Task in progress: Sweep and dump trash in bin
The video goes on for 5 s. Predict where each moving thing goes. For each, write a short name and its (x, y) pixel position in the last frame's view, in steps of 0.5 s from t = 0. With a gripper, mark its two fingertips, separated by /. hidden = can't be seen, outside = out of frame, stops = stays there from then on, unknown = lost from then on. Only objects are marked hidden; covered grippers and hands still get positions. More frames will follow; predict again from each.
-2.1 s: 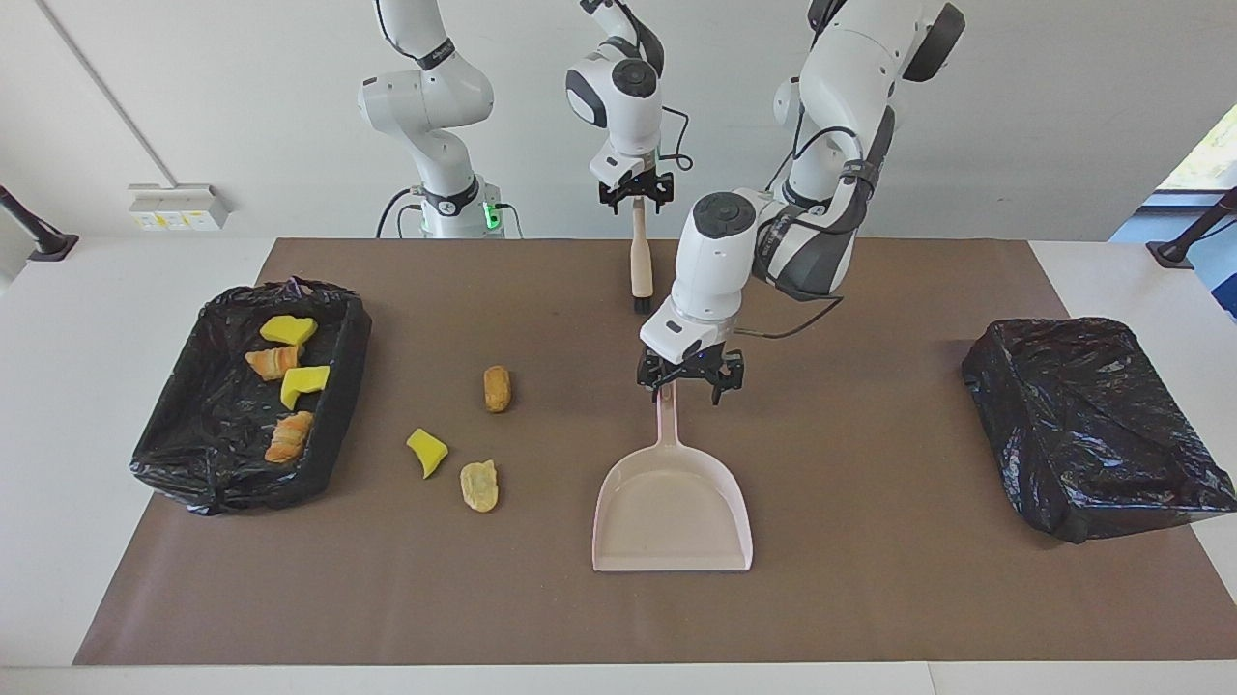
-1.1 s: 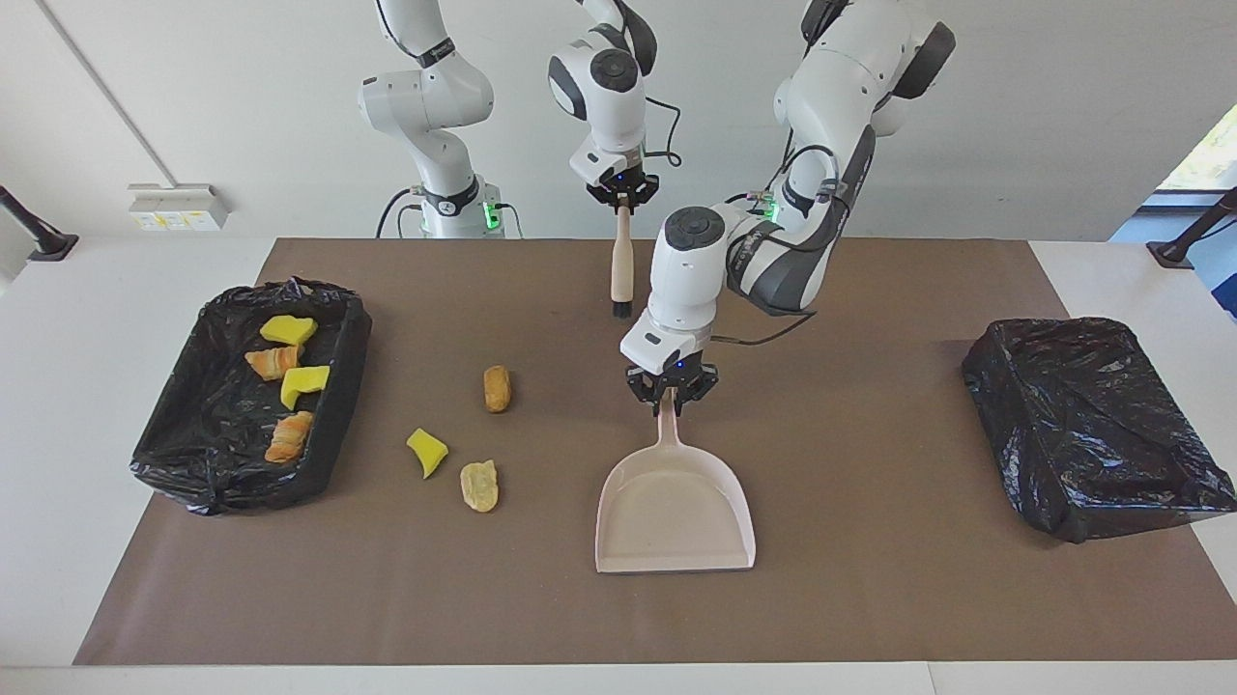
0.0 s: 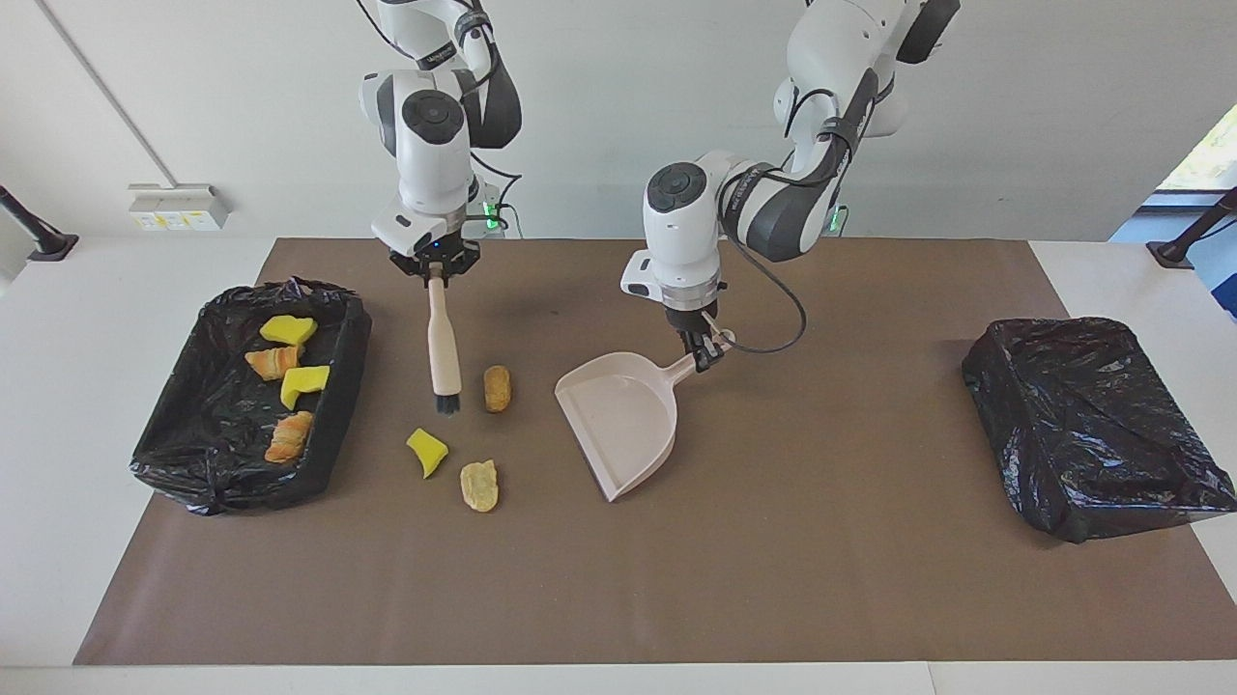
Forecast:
pink dustpan: (624, 415) (605, 384) (610, 375) (614, 370) (616, 372) stops
beige hand brush: (443, 342) (402, 408) (413, 420) (476, 411) (529, 392) (561, 368) (553, 356) (456, 342) (501, 347) (558, 338) (546, 337)
yellow sponge piece: (427, 452) (427, 452) (430, 453) (494, 440) (553, 417) (600, 392) (603, 390) (603, 390) (603, 390) (638, 384) (642, 384)
brown bread roll: (497, 388) (497, 388) (497, 388) (506, 385) (510, 380) (514, 377) (514, 376) (514, 376) (537, 375) (605, 369) (621, 350)
pale croissant: (479, 485) (479, 485) (479, 485) (500, 492) stops
robot's left gripper: (695, 358)/(704, 371) (676, 339)/(683, 352) (681, 334)/(688, 346) (686, 327)/(693, 340) stops
robot's right gripper: (436, 278)/(451, 278) (382, 342)/(397, 341) (388, 362)/(404, 361) (460, 352)/(474, 351) (510, 335)/(524, 330) (531, 315)/(542, 308) (477, 289)/(490, 283) (437, 280)/(452, 279) (489, 288)/(502, 286) (559, 275)/(571, 270) (534, 275)/(547, 271)

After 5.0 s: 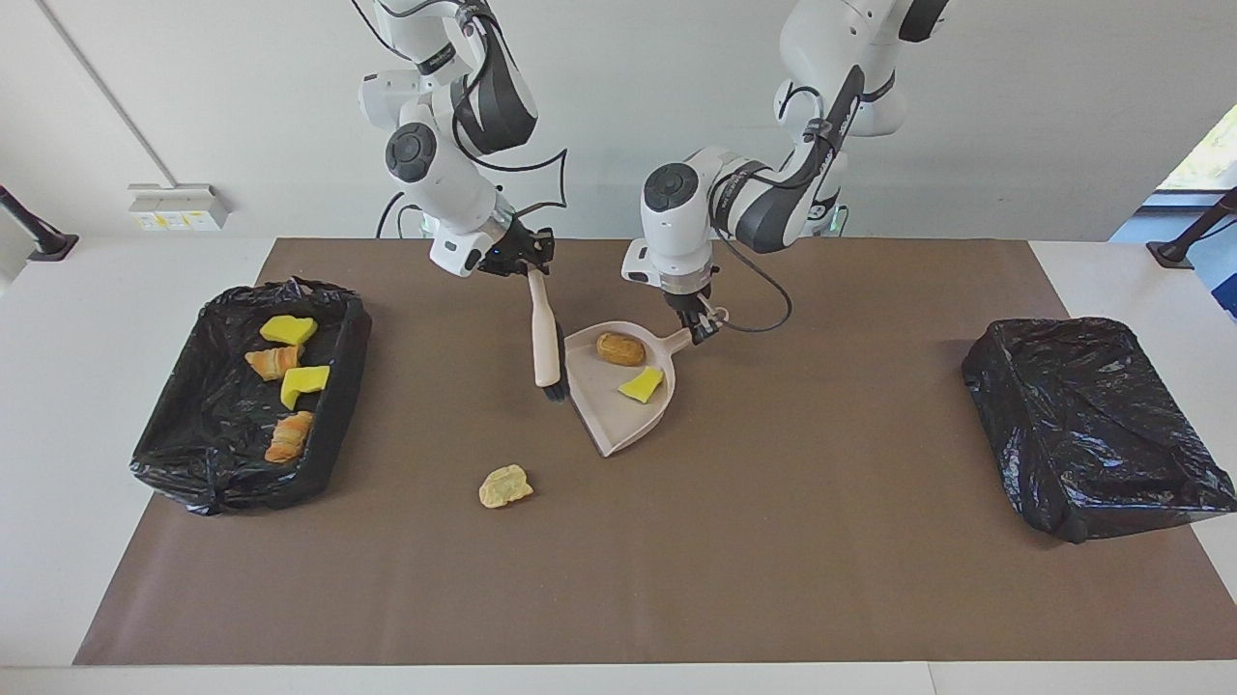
pink dustpan: (620, 380) (630, 402) (637, 416) (644, 428) (650, 412) (664, 397) (702, 379) (821, 359) (969, 349) (1092, 350) (1143, 360)
beige hand brush: (547, 336) (454, 408) (459, 433) (472, 453) (551, 384) (524, 346) (502, 320) (532, 313) (587, 310) (628, 309) (629, 314)
yellow sponge piece: (642, 384) (653, 404) (660, 417) (667, 430) (672, 414) (677, 399) (710, 381) (827, 361) (980, 347) (1108, 343) (1146, 356)
brown bread roll: (620, 349) (630, 367) (637, 380) (643, 391) (651, 376) (669, 363) (707, 348) (819, 329) (961, 316) (1079, 315) (1100, 334)
pale croissant: (504, 485) (504, 485) (507, 484) (520, 479) (633, 427) (644, 415) (678, 400) (800, 378) (956, 363) (1083, 361) (1099, 387)
robot's left gripper: (689, 331)/(698, 342) (701, 345)/(711, 357) (718, 370)/(729, 382) (716, 367)/(726, 380) (716, 363)/(723, 377) (735, 366)/(739, 381) (783, 354)/(787, 370) (918, 331)/(925, 347) (1070, 311)/(1084, 325) (1217, 313)/(1234, 326) outside
robot's right gripper: (536, 275)/(548, 270) (424, 341)/(440, 337) (399, 417)/(415, 413) (482, 369)/(495, 363) (558, 320)/(570, 315) (527, 280)/(541, 275) (485, 242)/(500, 239) (513, 249)/(527, 248) (589, 242)/(602, 241) (618, 252)/(631, 252) (619, 263)/(632, 262)

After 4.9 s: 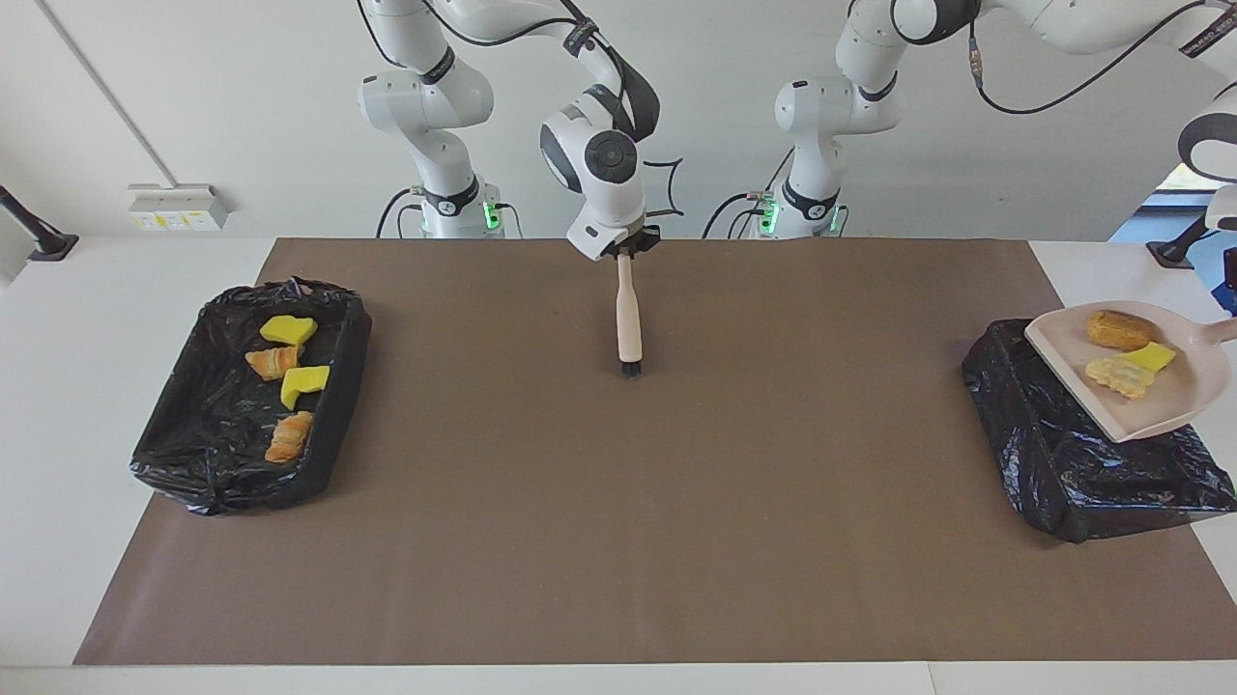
pink dustpan: (1133, 365) (1168, 347) (1188, 332) (1196, 316) (1132, 336) (1048, 361) (968, 388) (765, 438) (695, 453) (625, 484) (622, 490)
yellow sponge piece: (1148, 357) (1142, 353) (1156, 342) (1106, 359) hidden hidden (1104, 363) stops
brown bread roll: (1121, 330) (1049, 342) (1031, 359) (1026, 363) hidden hidden hidden (1026, 363) stops
pale croissant: (1119, 376) (1051, 411) (1051, 411) (1051, 411) (1051, 411) hidden hidden (1051, 411) stops
robot's left gripper: outside outside outside outside outside (1125, 296)/(1143, 312) (910, 335)/(928, 345) (754, 353)/(773, 357) (659, 380)/(677, 381) (621, 397)/(639, 399) (618, 401)/(645, 404)
robot's right gripper: (618, 260)/(631, 260) (621, 264)/(634, 263) (623, 264)/(636, 263) (615, 269)/(645, 267) (601, 282)/(648, 279) (500, 326)/(555, 328) (369, 333)/(432, 339) (271, 241)/(343, 247) (275, 226)/(345, 228) (265, 228)/(334, 230) (267, 231)/(335, 232)

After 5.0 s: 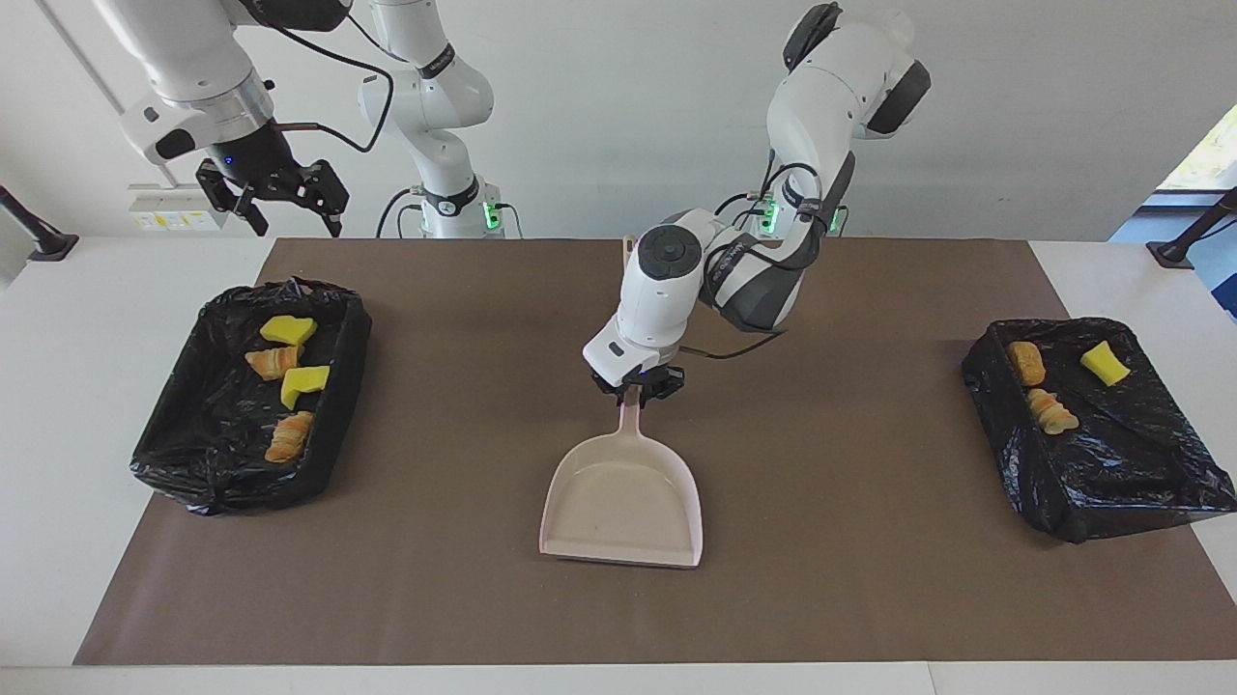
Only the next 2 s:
robot's left gripper: (618, 401)/(645, 404) (658, 376)/(715, 376) (786, 329)/(846, 325) (943, 238)/(1013, 245) (967, 206)/(1040, 216)

